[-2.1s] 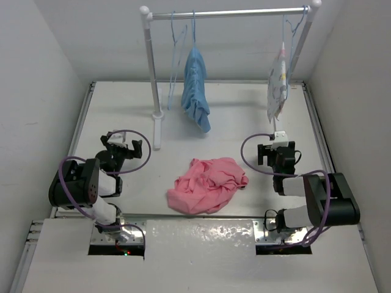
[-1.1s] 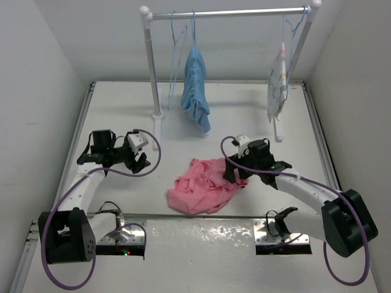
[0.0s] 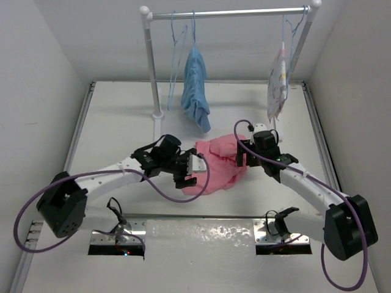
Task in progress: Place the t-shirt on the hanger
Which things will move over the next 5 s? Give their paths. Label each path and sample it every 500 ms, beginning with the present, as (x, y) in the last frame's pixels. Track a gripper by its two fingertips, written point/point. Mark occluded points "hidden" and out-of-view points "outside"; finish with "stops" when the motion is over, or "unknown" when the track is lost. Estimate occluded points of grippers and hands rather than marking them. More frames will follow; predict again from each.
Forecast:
pink t-shirt: (214, 165) (211, 163) (208, 160) (203, 167) (198, 176) (195, 181) (190, 186) (188, 190) (188, 190) (189, 190) (214, 165)
robot's left gripper: (196, 167)/(196, 185) (204, 176)/(204, 179) (192, 144)/(193, 146) (184, 143)/(184, 145) (176, 176)/(166, 196) (179, 151)/(180, 173) (168, 129)/(180, 148) (175, 130)/(186, 148) (188, 140)/(194, 157) (195, 142)/(201, 158) (188, 129)/(196, 147)
robot's right gripper: (236, 159)/(253, 157) (232, 164)/(243, 163) (224, 146)/(225, 146) (237, 143)/(238, 142) (242, 157)/(260, 153) (235, 146)/(242, 145) (212, 138)/(212, 138) (210, 210)/(211, 194) (228, 169)/(235, 166) (226, 171)/(227, 171) (232, 116)/(232, 116)

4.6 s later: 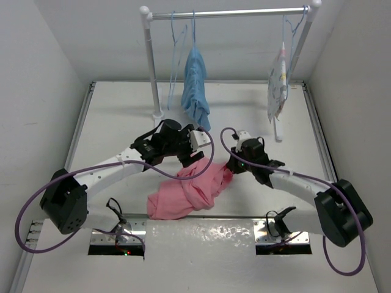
pink t-shirt: (189, 190) (220, 158) (227, 153) (221, 159) (221, 159) (219, 160) (216, 159) (224, 155) (224, 157) (220, 162) (219, 160)
robot's left gripper: (194, 142)/(200, 158) (186, 124)/(195, 142) (175, 124)/(186, 143) (167, 134)/(177, 150) (174, 132)/(184, 147) (188, 141)/(195, 157) (194, 144)/(195, 146) (190, 143)/(192, 146) (190, 143)/(194, 154) (185, 145)/(189, 155) (175, 147)/(180, 160)
robot's right gripper: (227, 165)/(227, 165) (235, 108)/(236, 107) (199, 137)/(199, 136) (196, 140)/(196, 139) (199, 141)/(210, 130) (215, 167)/(226, 157) (221, 169)/(228, 166) (230, 156)/(231, 155) (223, 118)/(230, 113) (228, 136)/(240, 130) (204, 173)/(212, 167)

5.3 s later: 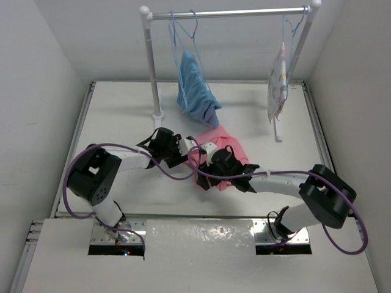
pink t-shirt: (219, 157) (214, 159) (205, 165) (203, 170) (205, 178) stops
light blue wire hanger: (177, 60) (177, 60) (178, 60) (178, 60) (178, 60) (179, 60) (179, 59) (179, 59) (179, 59) (180, 57) (190, 58)
robot's left gripper: (175, 148)/(180, 160) (173, 153)/(174, 154) (164, 137)/(165, 139) (178, 144)/(178, 145) (180, 147)/(182, 150) (179, 150)/(181, 152) (177, 152)/(178, 154) stops
robot's right gripper: (197, 182)/(207, 174) (199, 178)/(199, 177) (206, 162)/(207, 162) (223, 155)/(223, 155) (221, 157)/(227, 154) (226, 112)/(240, 103) (180, 61)/(193, 51) (174, 61)/(184, 55) (178, 62)/(182, 60) (182, 63)/(182, 63) (192, 59)/(193, 58)

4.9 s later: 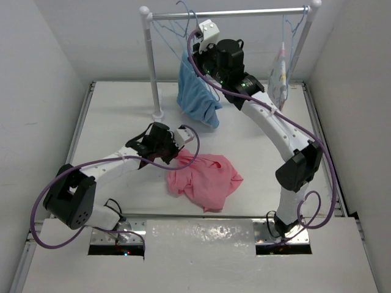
pink t-shirt: (205, 179) (205, 179) (205, 179) (205, 179) (204, 179) (204, 178) (203, 178) (202, 177) (198, 171) (195, 170) (192, 172)
light blue wire hanger: (186, 50) (203, 93) (226, 126) (236, 147) (225, 156) (220, 157) (221, 157) (218, 160) (210, 156) (201, 156) (196, 160)
robot's left gripper: (176, 153)/(177, 155) (176, 153)/(179, 159) (178, 147)/(184, 154) (178, 153)/(180, 155) (177, 147)/(178, 148) (179, 144)/(180, 145) (177, 144)/(178, 145) (178, 141)/(179, 142) (185, 139)/(186, 140) (199, 139)/(199, 141) (180, 138)/(186, 148)
robot's right gripper: (190, 57)/(190, 57) (208, 100)/(208, 99) (231, 129)/(231, 129) (241, 148)/(241, 147) (230, 161)/(230, 160) (220, 159)/(221, 159) (226, 161)/(226, 160) (224, 165)/(224, 165) (217, 163)/(217, 162) (206, 163)/(206, 162) (199, 170)/(199, 170)

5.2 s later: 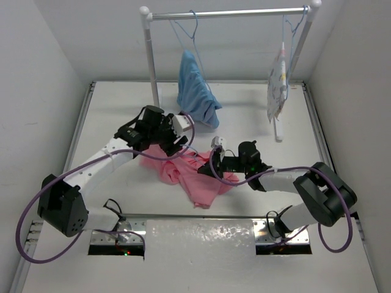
light blue wire hanger: (195, 162) (192, 160) (191, 160) (191, 159) (191, 159) (191, 159) (191, 159) (191, 158) (188, 156) (181, 159) (178, 160)
robot's left gripper: (174, 134)/(182, 147) (162, 125)/(171, 145) (165, 127)/(175, 145) (148, 112)/(161, 128) (142, 113)/(154, 128) (134, 118)/(142, 126) (166, 135)/(169, 155) (173, 149)/(174, 153) (180, 151)/(180, 154) (172, 156)/(172, 158) (171, 155)/(171, 156)
robot's right gripper: (198, 170)/(198, 170) (195, 165)/(195, 165) (193, 167)/(193, 166) (194, 167)/(195, 167) (195, 169)/(195, 169) (195, 169)/(195, 169) (195, 169)/(195, 169) (196, 169)/(196, 168) (191, 163)/(191, 163) (198, 174)/(208, 155) (203, 158)/(211, 154)

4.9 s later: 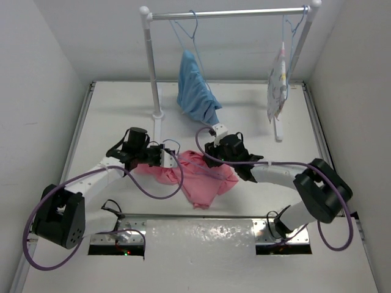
pink t-shirt: (192, 176) (190, 172) (190, 169) (192, 173) (192, 174) (194, 173) (203, 174) (212, 167) (218, 161) (218, 162) (218, 165)
light blue wire hanger: (179, 161) (174, 151) (173, 146) (179, 150) (180, 154) (187, 150) (201, 151) (207, 140) (207, 130) (204, 130) (202, 135)
robot's left gripper: (171, 155)/(171, 156) (164, 150)/(165, 151) (160, 141)/(160, 143) (171, 145)/(171, 147) (174, 151)/(174, 153) (174, 144)/(175, 147) (171, 128)/(175, 138) (169, 106)/(178, 120) (173, 128)/(183, 142) (153, 116)/(166, 132) (163, 129)/(167, 145)
robot's right gripper: (203, 157)/(211, 153) (225, 160)/(226, 159) (231, 148)/(231, 147) (214, 155)/(220, 149) (197, 163)/(204, 149) (195, 156)/(195, 155) (214, 157)/(214, 157) (220, 139)/(221, 139) (214, 131)/(215, 131) (213, 137)/(214, 136) (213, 141)/(214, 140)

